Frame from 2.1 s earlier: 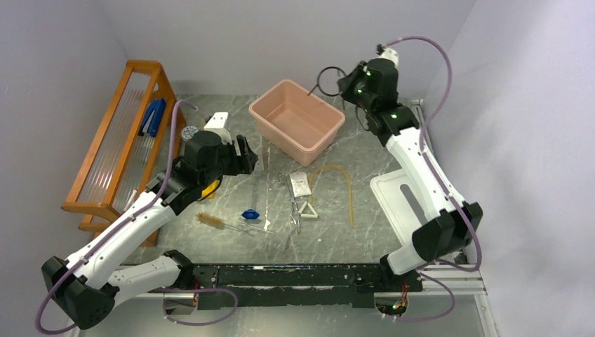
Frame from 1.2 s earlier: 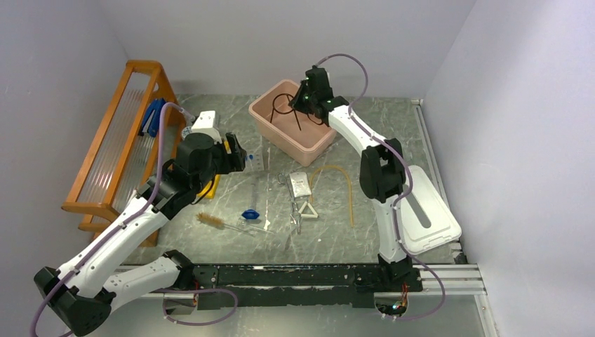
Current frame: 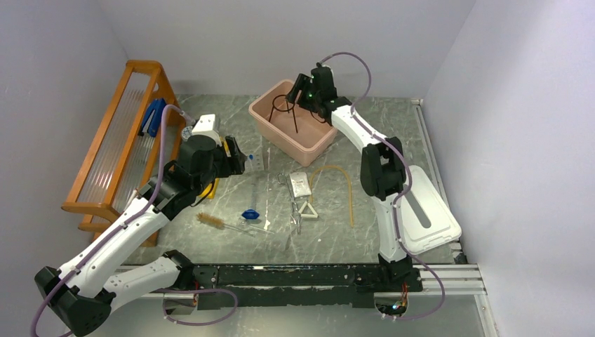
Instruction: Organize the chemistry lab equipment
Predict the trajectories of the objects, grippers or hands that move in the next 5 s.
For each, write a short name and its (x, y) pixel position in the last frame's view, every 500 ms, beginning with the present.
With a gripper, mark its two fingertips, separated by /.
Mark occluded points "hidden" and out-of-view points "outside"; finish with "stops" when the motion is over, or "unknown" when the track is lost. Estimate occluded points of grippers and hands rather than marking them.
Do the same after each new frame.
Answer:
graduated cylinder with blue base: (253, 197) (253, 197) (253, 197) (253, 197) (252, 197) (255, 186) (272, 160) (271, 152) (269, 145) (268, 132) hidden
robot's left gripper: (223, 157)/(244, 156) (227, 164)/(250, 164) (237, 189)/(257, 190) (245, 197)/(259, 197) (251, 200)/(256, 201) (258, 191)/(263, 191) (275, 162)/(279, 162) (280, 159)/(283, 158) (278, 156)/(281, 156) (246, 123)/(268, 120) (227, 145)/(253, 146)
robot's right gripper: (287, 98)/(302, 103) (299, 110)/(314, 113) (316, 151)/(329, 155) (319, 166)/(332, 170) (318, 167)/(330, 171) (316, 167)/(329, 171) (286, 173)/(295, 172) (271, 172)/(276, 169) (268, 168)/(269, 167) (276, 127)/(278, 125) (292, 127)/(295, 124)

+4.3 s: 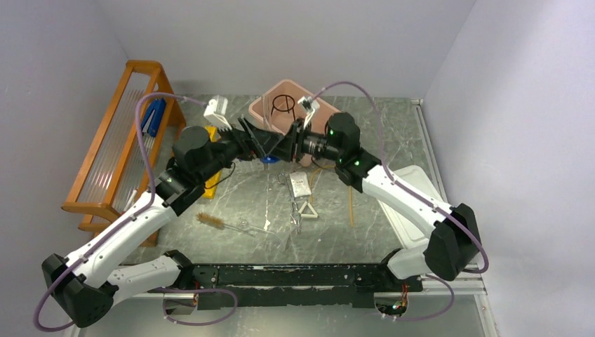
robot's left gripper: (265, 135)/(282, 134) (229, 135)/(254, 135) (228, 156)/(253, 156) (232, 161)/(255, 162) (232, 160)/(255, 160) (233, 162)/(256, 163) (235, 177)/(259, 177) (244, 180)/(265, 181) stops
robot's right gripper: (265, 148)/(267, 146) (289, 118)/(292, 115) (298, 139)/(300, 137) (299, 155)/(301, 153) (298, 154)/(302, 151) (294, 135)/(303, 128) (312, 127)/(327, 124) (328, 191)/(340, 194) (316, 202)/(325, 211) (309, 209)/(315, 218) (315, 211)/(316, 213)

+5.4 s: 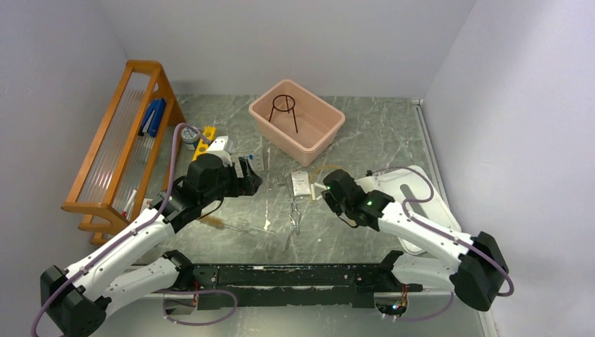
white clay triangle: (319, 191) (320, 136) (306, 125) (308, 135) (310, 140) stops
clear long-stem glass funnel: (255, 228) (255, 228) (255, 228) (255, 228) (255, 228) (255, 228) (255, 228) (255, 228) (254, 223) (252, 213) (251, 204)
robot's left gripper: (240, 180)/(262, 180) (238, 180)/(260, 179) (238, 182)/(260, 180) (237, 181)/(260, 180) (238, 181)/(261, 180) (238, 180)/(261, 180) (236, 186)/(257, 185) (201, 147)/(227, 144) (189, 147)/(217, 144) stops
robot's right gripper: (324, 193)/(325, 195) (325, 137)/(327, 138) (311, 123)/(313, 123) (310, 132)/(312, 132) (311, 132)/(317, 131) (310, 109)/(323, 109) (309, 141)/(322, 139) (280, 193)/(289, 187) (257, 224)/(259, 219) (255, 227)/(256, 224) (253, 215)/(253, 215)

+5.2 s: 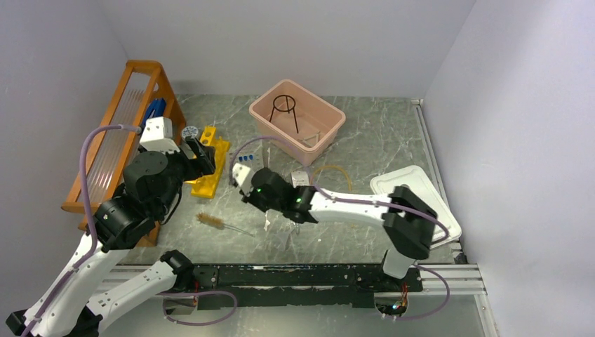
clear long-stem glass funnel: (250, 199) (261, 163) (268, 138) (267, 138) (271, 129) (281, 111) (289, 112) hidden hidden hidden hidden
robot's left gripper: (185, 151)/(214, 147) (228, 161)/(252, 164) (272, 168)/(279, 171) (277, 168)/(277, 169) (273, 167)/(278, 169) (246, 160)/(266, 162) (241, 170)/(262, 170) (245, 171)/(266, 172) (245, 171)/(265, 172) stops
robot's right gripper: (251, 194)/(251, 194) (269, 141)/(269, 141) (264, 139)/(264, 139) (263, 146)/(267, 145) (263, 151)/(263, 151) (284, 106)/(284, 106) (292, 130)/(292, 130) (290, 134)/(290, 134) (291, 139)/(292, 139) (289, 141)/(291, 139) (291, 121)/(297, 116)

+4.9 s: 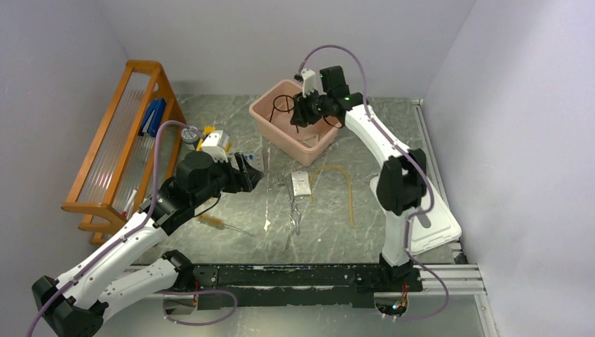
metal crucible tongs: (294, 207) (294, 207) (294, 207) (293, 206) (291, 204) (284, 197) (286, 202) (286, 205) (286, 204) (284, 201) (277, 194)
clear glass test tube: (288, 240) (288, 240) (288, 240) (288, 240) (288, 240) (281, 243) (271, 248) (268, 249) (268, 248) (267, 242) (264, 231)
robot's left gripper: (242, 172)/(262, 173) (232, 170)/(253, 171) (229, 173)/(250, 174) (231, 175)/(253, 176) (233, 178)/(255, 178) (238, 184)/(259, 181) (242, 187)/(262, 182) (242, 190)/(262, 186) (242, 190)/(262, 186) (241, 190)/(261, 186) (249, 190)/(269, 185)
robot's right gripper: (291, 123)/(296, 119) (286, 137)/(303, 131) (287, 200)/(305, 195) (288, 204)/(296, 202) (287, 199)/(290, 198) (285, 192)/(288, 191) (285, 192)/(287, 191) (291, 204)/(294, 204) (289, 206)/(291, 206) (296, 207)/(296, 207) (284, 196)/(284, 196)

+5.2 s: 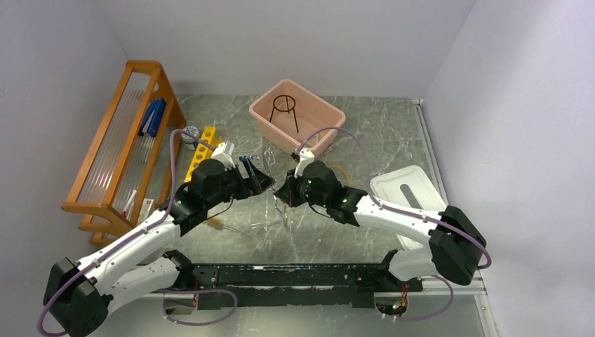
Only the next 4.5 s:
metal crucible tongs: (273, 190) (269, 184) (268, 182) (274, 166) (285, 139) (295, 112) (298, 110) (290, 120) (288, 124) (289, 130)
clear glass test tube: (262, 225) (264, 230) (262, 226) (262, 220) (263, 216) (265, 213) (264, 214) (265, 221) stops
robot's left gripper: (256, 184)/(273, 179) (270, 172)/(271, 172) (270, 170)/(271, 170) (271, 166)/(271, 166) (265, 165)/(273, 163) (240, 139)/(260, 138) (234, 158)/(255, 158) stops
robot's right gripper: (277, 192)/(277, 192) (272, 191)/(272, 191) (270, 188)/(280, 184) (260, 180)/(273, 175) (263, 177)/(265, 176) (286, 121)/(288, 120) (293, 108)/(295, 107) (287, 129)/(289, 128) (286, 138)/(288, 136) (285, 139)/(288, 136)

